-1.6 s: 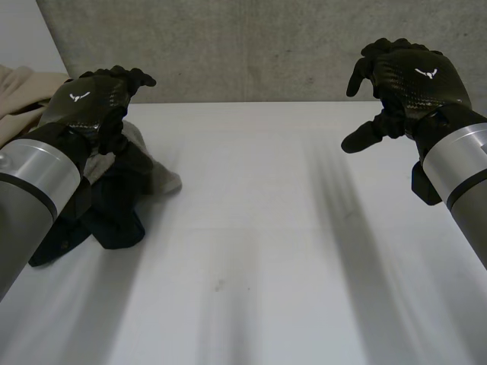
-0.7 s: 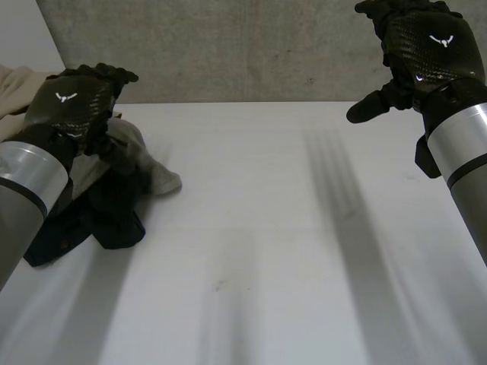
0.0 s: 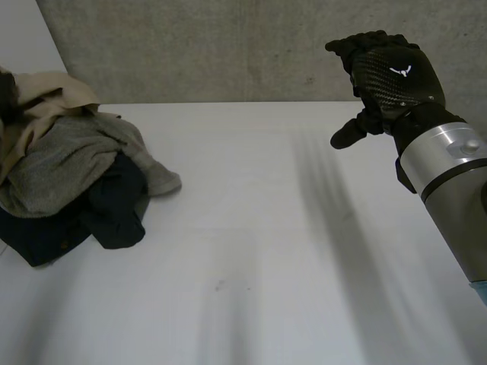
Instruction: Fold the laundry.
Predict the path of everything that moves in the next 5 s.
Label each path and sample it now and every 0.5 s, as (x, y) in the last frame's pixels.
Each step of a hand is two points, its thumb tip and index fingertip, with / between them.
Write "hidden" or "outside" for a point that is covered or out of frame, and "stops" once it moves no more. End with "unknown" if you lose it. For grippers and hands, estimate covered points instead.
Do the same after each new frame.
tan shorts: (34, 113) (197, 195) (359, 277) (359, 277) (359, 277) (359, 277) (356, 277) (303, 203) (237, 138) (243, 204) (241, 202)
grey towel: (82, 162) (82, 162) (82, 162) (72, 160) (57, 154) stops
dark navy garment: (70, 209) (70, 209) (70, 209) (62, 209) (50, 206) stops
left robot hand: (21, 120)/(11, 76) (134, 164)/(143, 105) (247, 207)/(275, 133) (144, 176)/(152, 118) (86, 155)/(85, 123) (135, 182)/(144, 126) (238, 245)/(261, 185) (237, 166)/(248, 137) (173, 102)/(185, 59) (164, 194)/(181, 135) (168, 228)/(179, 190)
right robot hand: (335, 144)/(328, 47) (367, 130)/(366, 36) (399, 116)/(405, 25) (366, 212)/(338, 139) (373, 222)/(346, 150) (404, 218)/(368, 152) (416, 219)/(377, 178) (365, 168)/(350, 145) (329, 157)/(312, 111) (322, 213)/(300, 150) (329, 220)/(310, 178)

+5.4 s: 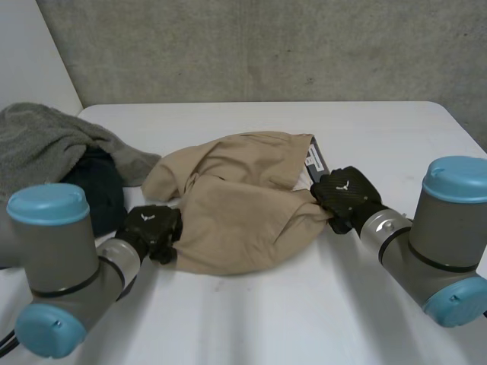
tan shorts: (240, 201) (243, 173) (257, 57) (266, 166) (272, 176) (274, 238) (275, 192) (267, 147) (270, 155) (276, 176) (282, 230)
left robot hand: (172, 255)/(178, 234) (132, 114)/(137, 93) outside (179, 162)/(183, 144) (169, 176)/(174, 161) (160, 318)/(174, 303) (167, 138)/(178, 122) (177, 145)/(183, 129) (177, 171)/(183, 157) (175, 203)/(181, 190) (170, 292)/(185, 274)
right robot hand: (335, 225)/(318, 201) (388, 146)/(367, 122) (387, 18)/(379, 0) (344, 208)/(332, 181) (355, 231)/(323, 179) (395, 283)/(366, 259) (362, 154)/(348, 134) (349, 156)/(336, 134) (348, 188)/(333, 168) (350, 228)/(333, 211) (399, 272)/(373, 253)

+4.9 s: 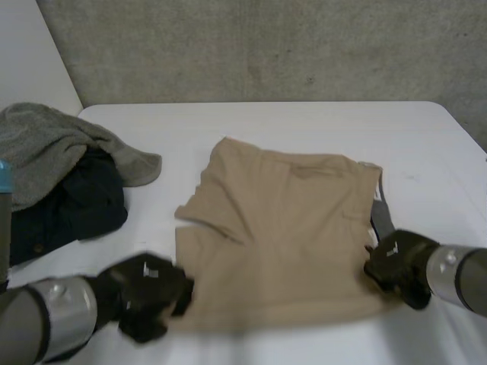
tan shorts: (282, 241) (285, 187) (282, 193) (298, 198) (285, 200) (284, 206) (280, 212) (279, 214) (277, 217) (279, 214) (287, 202)
left robot hand: (162, 330)/(179, 313) (199, 141)/(209, 122) (205, 155)/(221, 95) (197, 170)/(211, 93) (185, 173)/(196, 94) (230, 167)/(246, 86) (247, 158)/(266, 78) (260, 179)/(279, 105) (238, 228)/(250, 166) (234, 181)/(270, 97) (241, 203)/(284, 110)
right robot hand: (405, 298)/(375, 280) (374, 167)/(362, 148) (372, 215)/(356, 170) (403, 206)/(391, 170) (284, 173)/(273, 188) (302, 171)/(290, 121) (343, 149)/(333, 79) (329, 186)/(312, 126) (324, 222)/(306, 169) (350, 206)/(344, 148) (329, 201)/(322, 170)

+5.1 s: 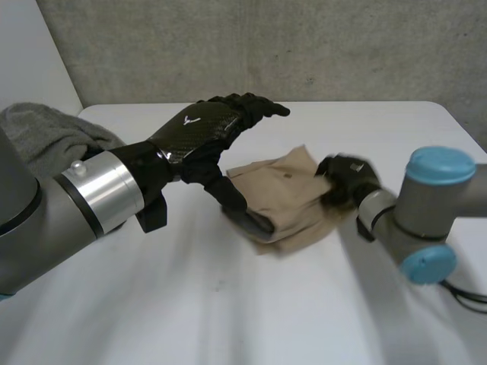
tan shorts: (288, 200) (447, 133) (455, 154) stops
grey towel: (59, 152) (59, 152) (59, 152) (95, 120) (131, 88) (236, 182) (285, 232) (285, 232) (275, 230) (280, 172) (277, 186)
dark navy garment: (52, 203) (52, 203) (52, 203) (54, 196) (57, 189) stops
left robot hand: (242, 207)/(287, 113) (252, 187)/(293, 84) (250, 182)/(288, 79) (207, 110)/(234, 47) (165, 37)/(180, 14) (179, 131)/(191, 73) (179, 211)/(193, 143) (175, 230)/(193, 181) (193, 213)/(201, 190) (131, 142)/(140, 125) (135, 180)/(150, 142)
right robot hand: (325, 200)/(318, 175) (472, 126)/(481, 106) (478, 123)/(485, 84) (430, 154)/(427, 100) (383, 185)/(367, 115) (366, 196)/(344, 129) (348, 210)/(323, 148) (376, 268)/(337, 217) (370, 245)/(351, 217) (438, 135)/(419, 114) (423, 162)/(400, 127)

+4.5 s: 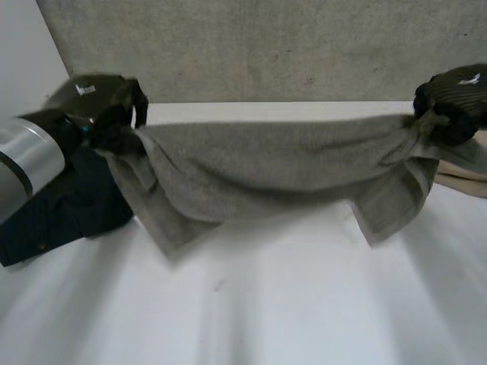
grey towel: (280, 172) (277, 186) (274, 200) (272, 209) (269, 208) (265, 194) (267, 167) (268, 180) (268, 202) (271, 192) (275, 173)
left robot hand: (131, 142)/(140, 125) (135, 180)/(150, 142) (139, 218)/(160, 159) (141, 238)/(162, 166) (143, 223)/(159, 153) (158, 179)/(171, 122) (185, 113)/(191, 86) (174, 154)/(184, 113) (153, 220)/(170, 155) (138, 209)/(153, 157) (124, 178)/(136, 148)
right robot hand: (438, 135)/(419, 114) (423, 162)/(400, 127) (407, 189)/(381, 140) (393, 195)/(372, 140) (374, 175)/(362, 142) (362, 145)/(349, 128) (365, 98)/(344, 72) (364, 133)/(341, 90) (363, 188)/(338, 127) (388, 181)/(364, 131) (419, 159)/(399, 126)

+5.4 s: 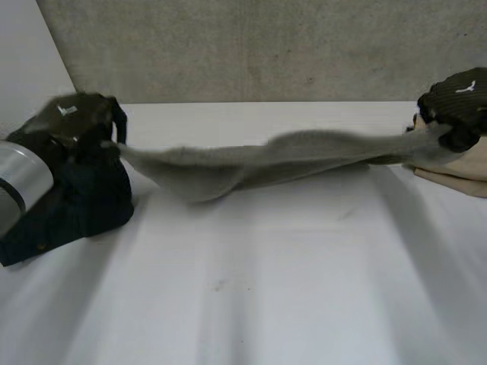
grey towel: (278, 159) (269, 113) (260, 67) (256, 62) (259, 117) (261, 173) (268, 195) (276, 195) (284, 194) (270, 207) (249, 215)
left robot hand: (113, 154)/(122, 141) outside outside outside outside (148, 158)/(157, 138) (145, 162)/(155, 132) (141, 169)/(150, 123) (136, 175)/(145, 113) (139, 179)/(149, 108) (143, 180)/(156, 108)
right robot hand: (444, 141)/(426, 122) outside outside outside outside (388, 169)/(379, 151) (363, 174)/(353, 155) (322, 182)/(310, 164) (281, 190)/(267, 172) (301, 219)/(267, 172) (285, 213)/(253, 165)

